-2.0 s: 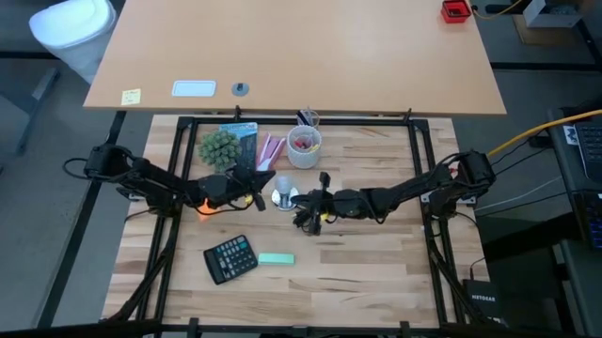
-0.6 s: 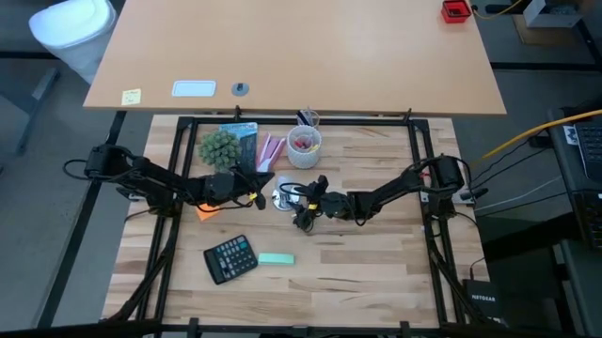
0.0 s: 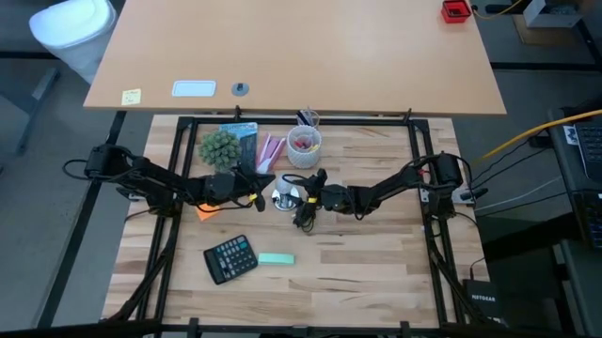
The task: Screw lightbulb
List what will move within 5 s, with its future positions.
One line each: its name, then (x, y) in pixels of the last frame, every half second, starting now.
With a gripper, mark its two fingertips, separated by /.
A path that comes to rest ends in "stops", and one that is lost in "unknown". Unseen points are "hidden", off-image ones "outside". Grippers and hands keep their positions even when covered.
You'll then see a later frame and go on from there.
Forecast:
robot's left gripper: (276, 176)/(276, 176) (276, 185)/(276, 185) (276, 188)/(276, 188) (274, 168)/(274, 168) (281, 177)/(281, 177) (282, 190)/(282, 190) (276, 165)/(276, 165) (284, 175)/(284, 175) (284, 187)/(284, 187) (282, 170)/(283, 170) (285, 172)/(285, 172)

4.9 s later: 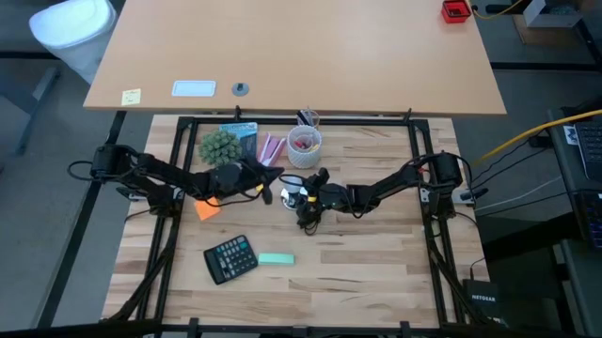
white lightbulb: (293, 187) (293, 187) (292, 186) (290, 191) (289, 195) stops
robot's left gripper: (284, 169)/(284, 169) (285, 182)/(285, 182) (283, 172)/(283, 172) (285, 184)/(285, 184) (283, 184)/(283, 184) (279, 196)/(279, 197) (283, 208)/(283, 208) (284, 203)/(284, 203) (281, 190)/(281, 190) (283, 183)/(283, 183) (282, 204)/(282, 204)
robot's right gripper: (289, 192)/(296, 180) (289, 189)/(293, 182) (288, 189)/(293, 181) (288, 192)/(292, 183) (286, 199)/(288, 189) (285, 204)/(286, 194) stops

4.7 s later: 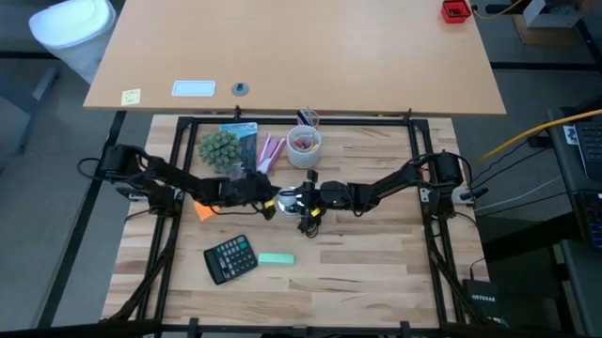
robot's left gripper: (283, 188)/(283, 188) (282, 210)/(282, 210) (285, 214)/(285, 214) (284, 204)/(284, 204) (282, 194)/(282, 194) (282, 179)/(282, 179) (285, 194)/(285, 194) (297, 216)/(297, 216) (307, 214)/(307, 214) (300, 217)/(300, 217) (286, 215)/(286, 215)

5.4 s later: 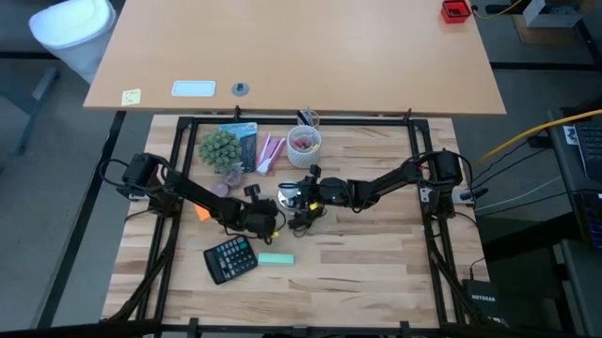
white lightbulb: (289, 192) (289, 192) (289, 192) (289, 192) (289, 192) (289, 192) (288, 193) (287, 196) (287, 201) stops
round chrome lamp base: (291, 198) (291, 198) (291, 198) (291, 198) (291, 198) (292, 197) (291, 201) (291, 204) (290, 208) stops
bundled black power cord: (304, 221) (304, 221) (305, 220) (306, 217) (304, 215) (293, 219) (274, 212) (267, 186) (277, 180) (277, 186) (276, 187)
pink and white stapler: (270, 154) (270, 154) (270, 154) (270, 154) (270, 154) (270, 154) (270, 154) (270, 151) (272, 143) stops
robot's left gripper: (271, 204)/(271, 204) (281, 208)/(281, 208) (304, 224)/(304, 224) (303, 221)/(303, 221) (293, 221)/(293, 221) (278, 214)/(278, 214) (263, 198)/(263, 198) (260, 174)/(260, 174) (255, 158)/(255, 158) (254, 155)/(254, 155) (269, 196)/(269, 196)
robot's right gripper: (287, 198)/(289, 188) (287, 198)/(289, 188) (287, 197)/(289, 187) (287, 197)/(289, 187) (287, 198)/(289, 188) (288, 198)/(290, 188) (287, 201)/(289, 191) (287, 204)/(288, 194) (287, 211)/(286, 201) stops

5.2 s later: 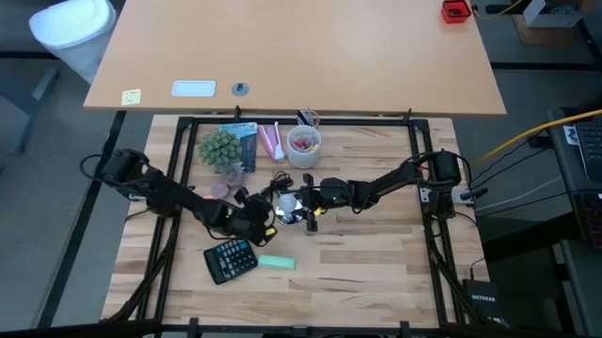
white lightbulb: (287, 204) (286, 202) (295, 184) (308, 192) (312, 194) (312, 194) (309, 195) stops
robot's left gripper: (273, 205)/(273, 205) (272, 205)/(272, 205) (272, 205)/(272, 205) (272, 205)/(272, 205) (272, 205)/(272, 205) (272, 205)/(272, 205) (272, 205)/(272, 205) (272, 200)/(272, 200) (253, 181)/(253, 181) (218, 154)/(218, 154) (226, 172)/(226, 172)
robot's right gripper: (286, 212)/(285, 202) (283, 210)/(283, 200) (291, 190)/(293, 180) (311, 198)/(313, 189) (312, 203)/(314, 194) (311, 202)/(314, 193) (309, 202)/(313, 189) (310, 198)/(314, 185) (319, 185)/(323, 169) (372, 174)/(377, 158) (365, 189)/(367, 173)

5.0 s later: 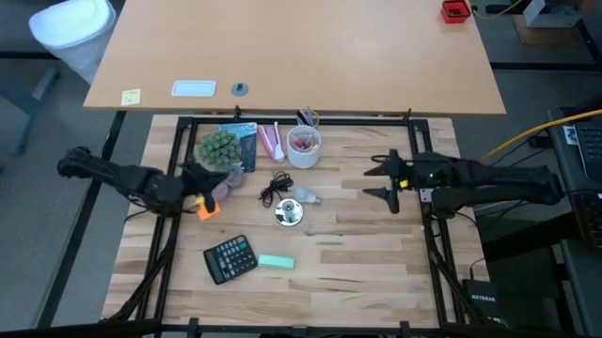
robot's left gripper: (226, 172)/(226, 172) (237, 182)/(237, 182) (237, 181)/(237, 181) (235, 181)/(235, 181) (231, 175)/(231, 175) (225, 170)/(225, 170) stops
robot's right gripper: (365, 189)/(367, 173) (357, 202)/(357, 188) (359, 204)/(360, 189) (359, 203)/(360, 189) (366, 197)/(366, 182) (371, 193)/(371, 178) (377, 191)/(376, 176) (382, 189)/(381, 174) (370, 198)/(370, 183) (370, 196)/(370, 181) (371, 191)/(373, 175)

